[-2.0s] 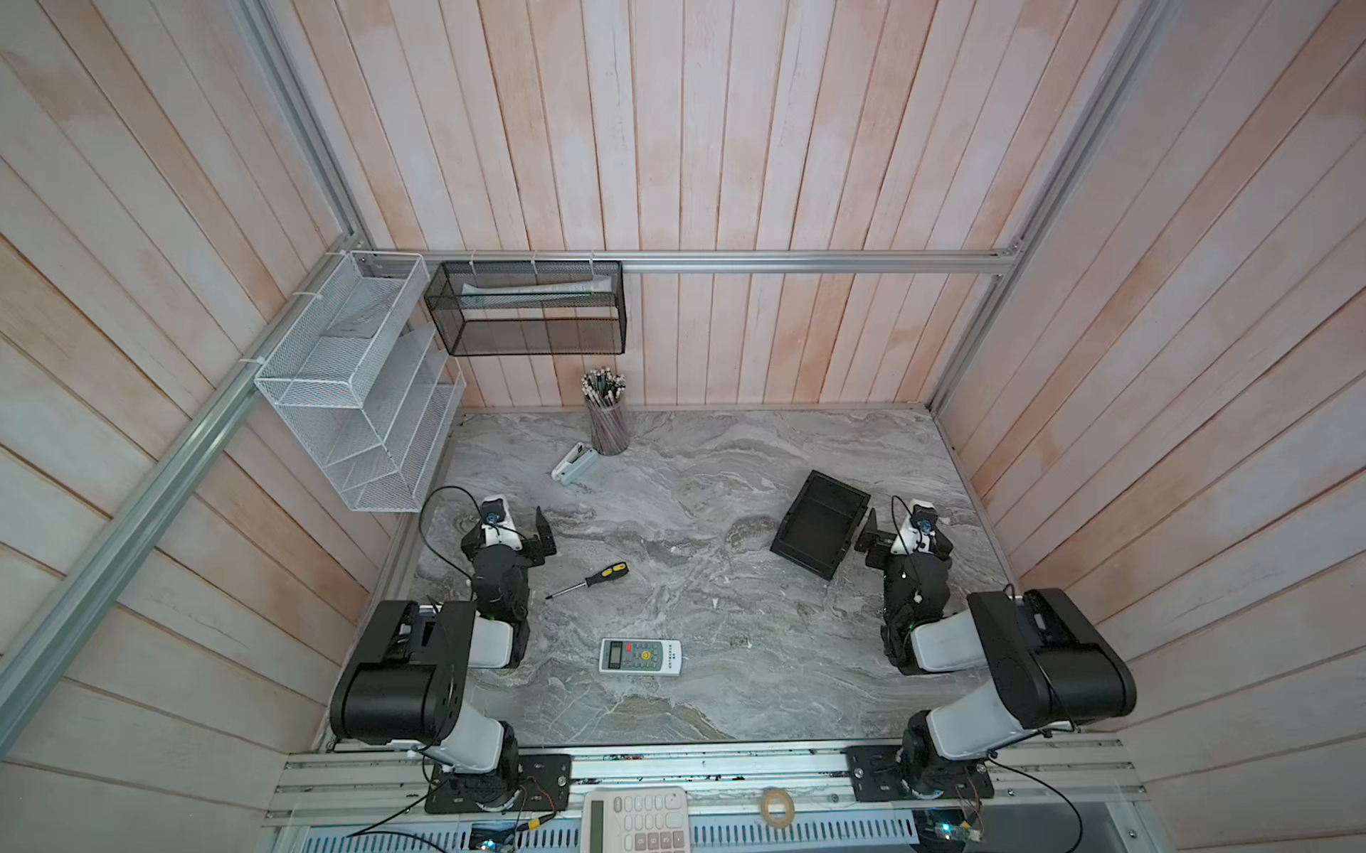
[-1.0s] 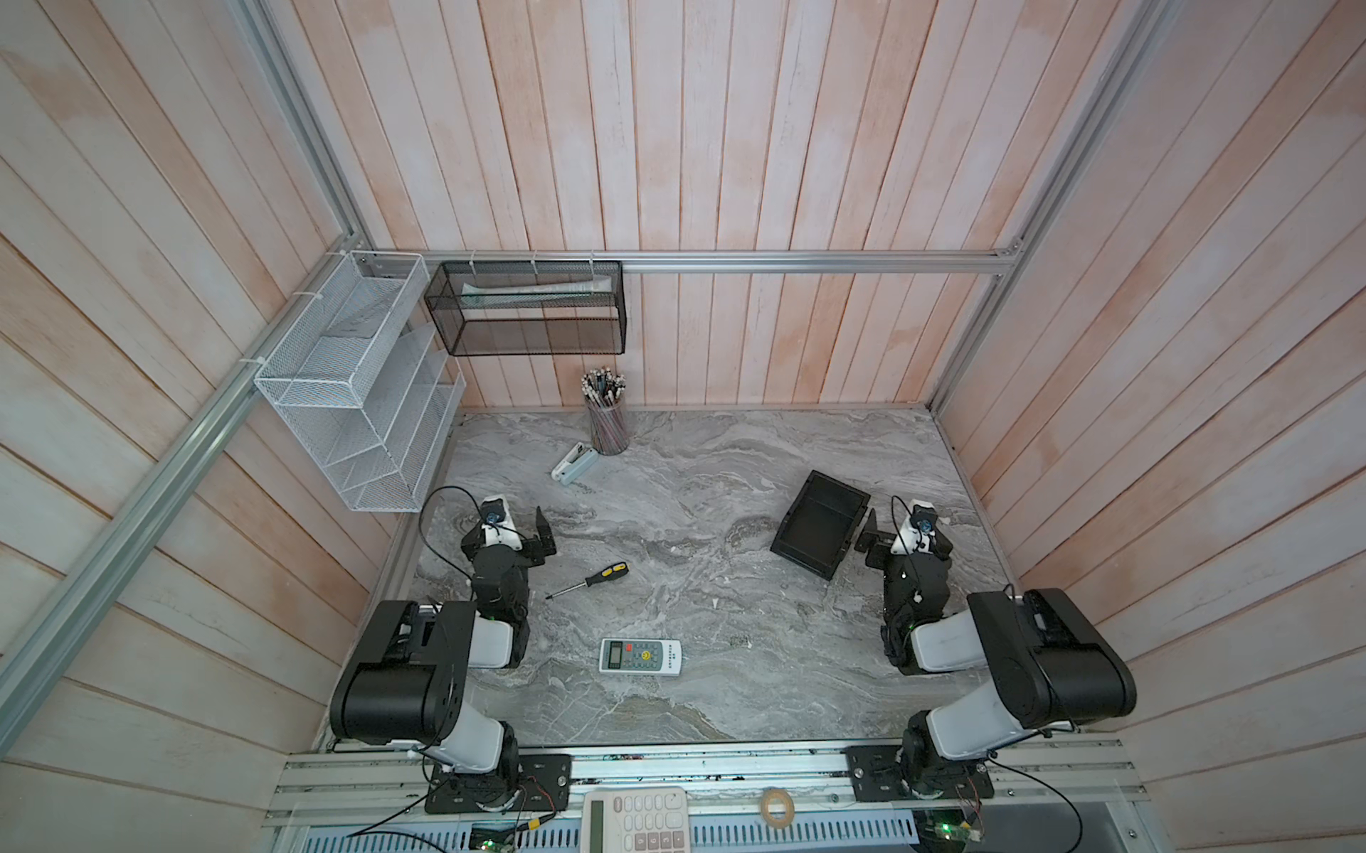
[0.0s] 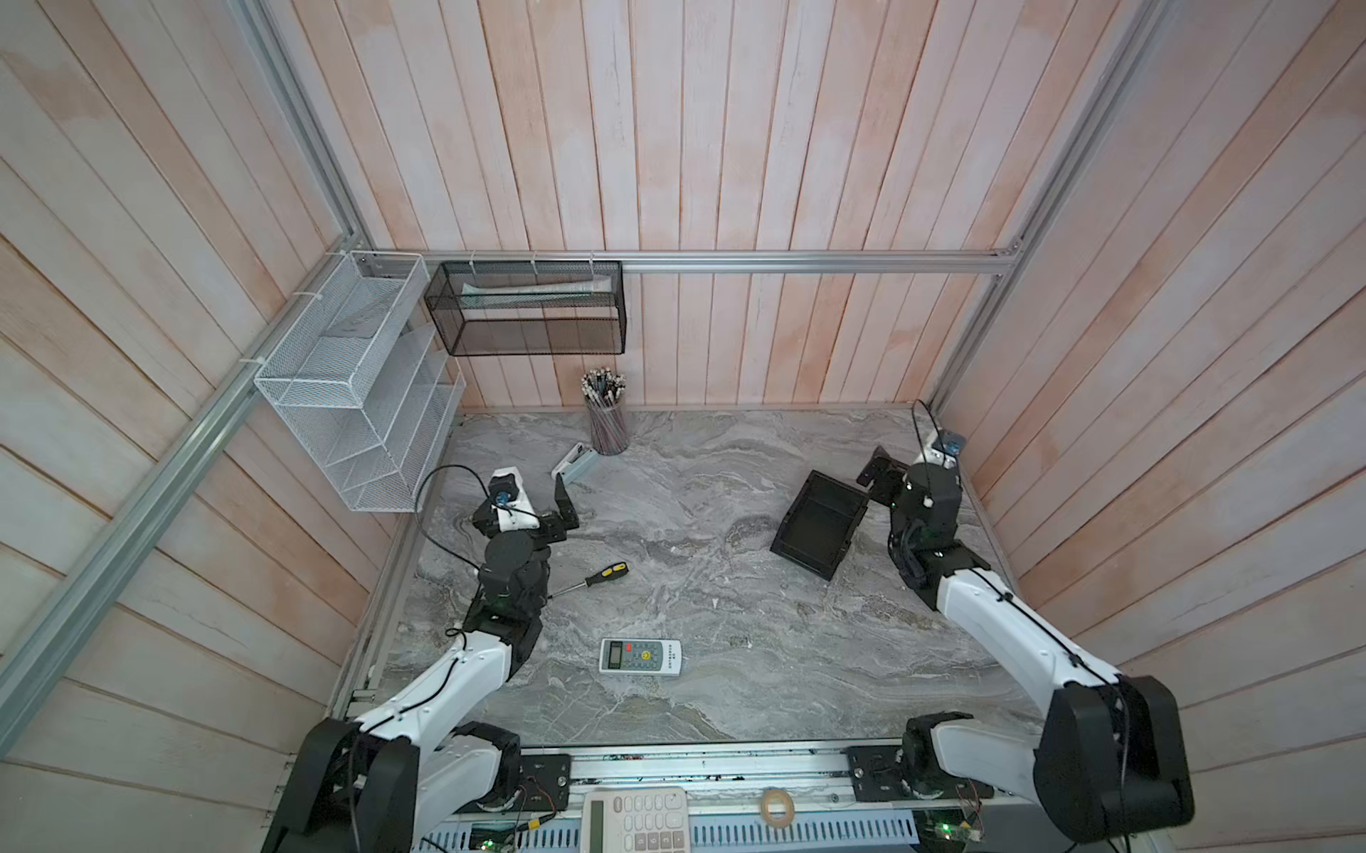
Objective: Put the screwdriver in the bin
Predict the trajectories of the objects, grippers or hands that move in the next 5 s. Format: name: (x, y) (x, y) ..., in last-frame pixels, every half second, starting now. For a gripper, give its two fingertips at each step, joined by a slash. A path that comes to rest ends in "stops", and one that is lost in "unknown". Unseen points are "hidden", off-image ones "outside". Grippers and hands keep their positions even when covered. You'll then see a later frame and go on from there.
black plastic bin: (820, 522) (820, 522) (812, 518) (768, 506) (716, 493) stops
left gripper: (491, 482)/(557, 473) (621, 497)/(681, 514) (618, 521)/(675, 542) (572, 517)/(633, 519) (534, 522)/(593, 514) (512, 534)/(569, 517) (491, 543)/(546, 521) stops
right gripper: (879, 446)/(935, 463) (782, 491)/(798, 497) (770, 514)/(781, 518) (731, 521)/(741, 522) (675, 513)/(688, 517) (637, 514)/(662, 541) (613, 563)/(639, 591) (605, 569)/(634, 601) (608, 569)/(641, 601) stops

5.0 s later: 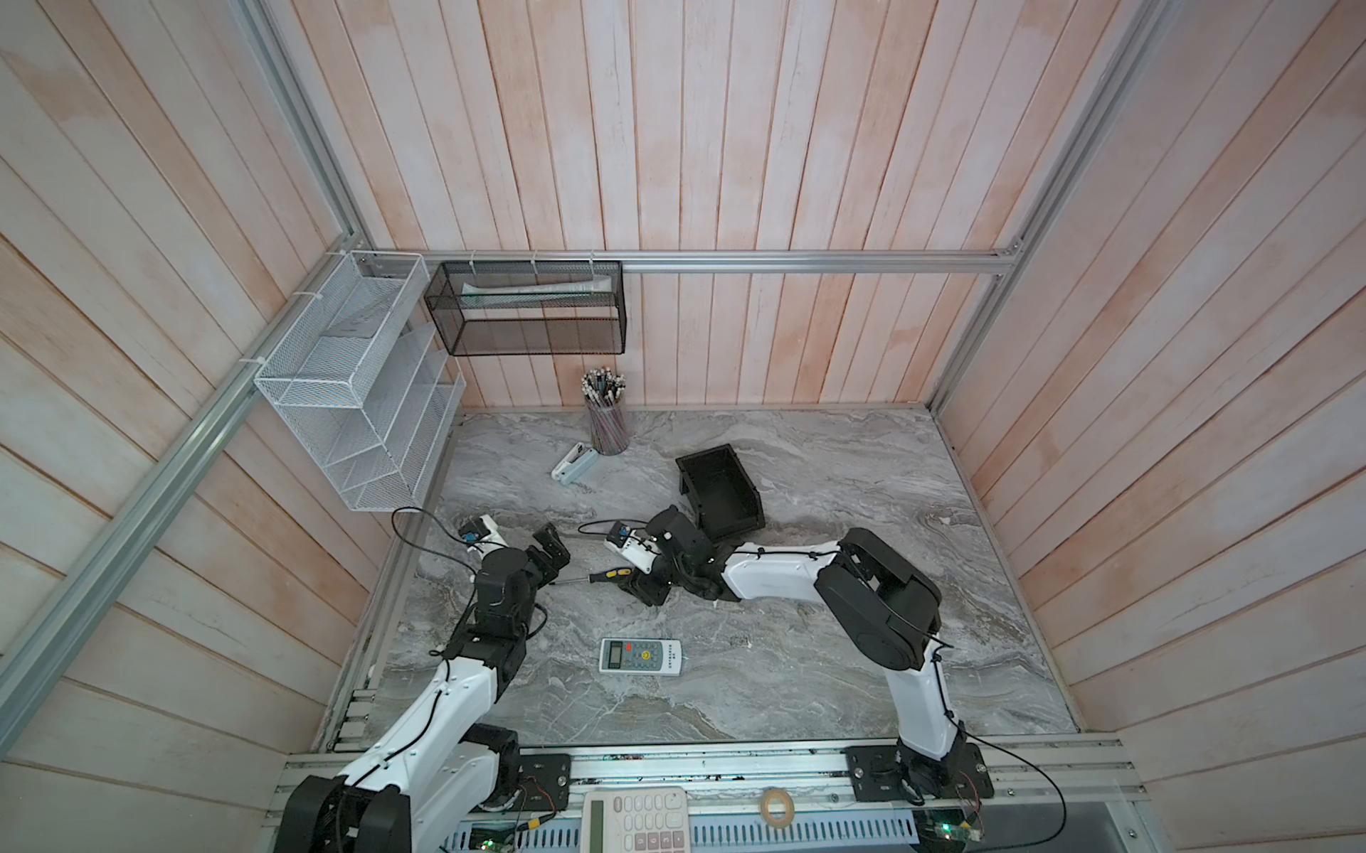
black and yellow screwdriver: (598, 578) (599, 578) (601, 574) (609, 569) (638, 552) (710, 488) (743, 480) (733, 488) (722, 496) (714, 498) (711, 499)
left gripper: (493, 542)/(551, 522) (488, 542)/(544, 521) (487, 542)/(542, 520) (488, 543)/(544, 524) (508, 535)/(565, 518) (579, 502)/(640, 501) (602, 502)/(662, 505) stops
right gripper: (615, 569)/(649, 606) (609, 571)/(638, 602) (600, 570)/(631, 600) (610, 566)/(624, 584) (640, 553)/(649, 563) (712, 489)/(720, 497) (741, 480)/(748, 489) (732, 492)/(737, 498) (725, 498)/(729, 505) stops

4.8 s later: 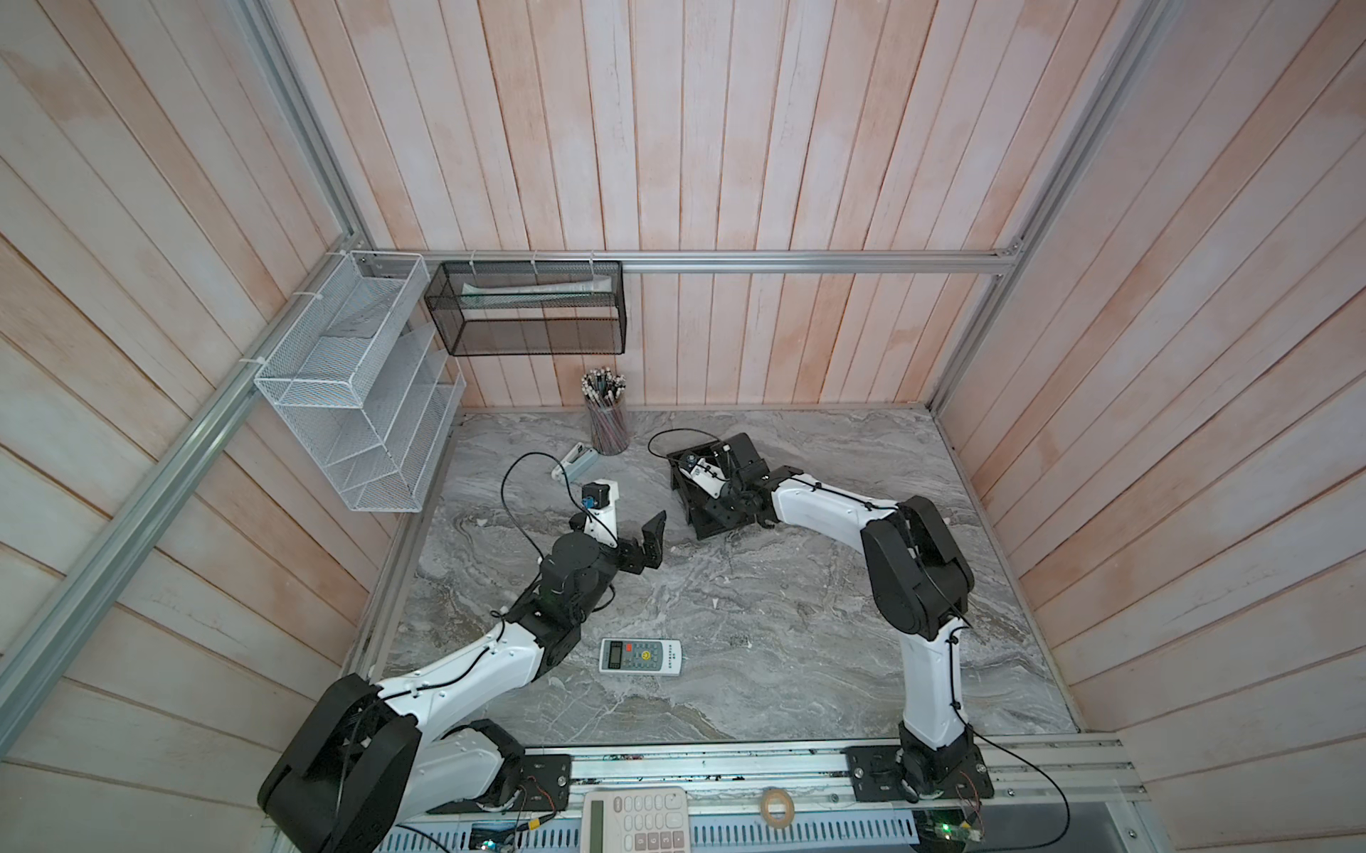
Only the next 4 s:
left gripper: (606, 508)/(666, 510) (604, 508)/(664, 510) (604, 508)/(664, 510) (601, 504)/(661, 508) (609, 480)/(671, 488) (520, 520)/(580, 504) (451, 553)/(505, 523) (470, 530)/(527, 516) (474, 516)/(532, 508)
right gripper: (717, 501)/(721, 510) (717, 499)/(720, 511) (717, 493)/(715, 518) (725, 474)/(736, 508) (809, 471)/(850, 496) (885, 502)/(944, 526) (897, 526)/(955, 550) (886, 510)/(944, 526) (873, 508)/(931, 516)

